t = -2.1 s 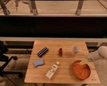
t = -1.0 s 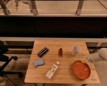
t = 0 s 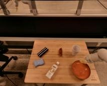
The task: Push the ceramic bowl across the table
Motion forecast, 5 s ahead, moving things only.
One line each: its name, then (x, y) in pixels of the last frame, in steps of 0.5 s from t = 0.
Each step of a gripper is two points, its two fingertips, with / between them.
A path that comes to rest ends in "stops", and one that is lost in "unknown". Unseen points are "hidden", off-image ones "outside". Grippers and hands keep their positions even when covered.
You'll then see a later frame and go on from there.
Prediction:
orange ceramic bowl: (81, 70) (81, 70) (81, 70) (81, 70) (81, 70) (81, 68) (81, 68) stops
robot's right gripper: (80, 61)/(81, 59) (80, 61)/(82, 58) (79, 60)/(80, 58) (79, 61)/(80, 58) (78, 61)/(81, 58) (78, 62)/(81, 58) (78, 61)/(80, 59) (77, 61)/(80, 58) (77, 61)/(80, 57) (78, 60)/(80, 58) (78, 59)/(79, 58)

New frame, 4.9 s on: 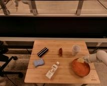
orange ceramic bowl: (81, 67) (81, 67) (81, 67) (81, 66) (81, 66) (79, 64) (78, 62) (78, 61) stops
robot's right gripper: (78, 59)/(79, 58) (76, 60)/(80, 57) (76, 59)/(79, 57) (76, 59)/(79, 57) (76, 58)/(77, 57) (74, 58)/(78, 55) (71, 57)/(77, 53) (70, 55)/(73, 53) (70, 54)/(71, 53) (68, 52)/(68, 52) (69, 52)/(70, 51)

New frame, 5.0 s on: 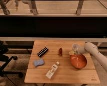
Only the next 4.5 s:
robot's right gripper: (69, 52)/(70, 51) (69, 52)/(69, 51) (69, 52)/(70, 51) (69, 51)/(70, 51) (69, 51)/(70, 50) (70, 51)/(70, 50) (70, 50)/(70, 50) (70, 50)/(71, 50) (70, 50)/(70, 49) (70, 49)/(71, 49)

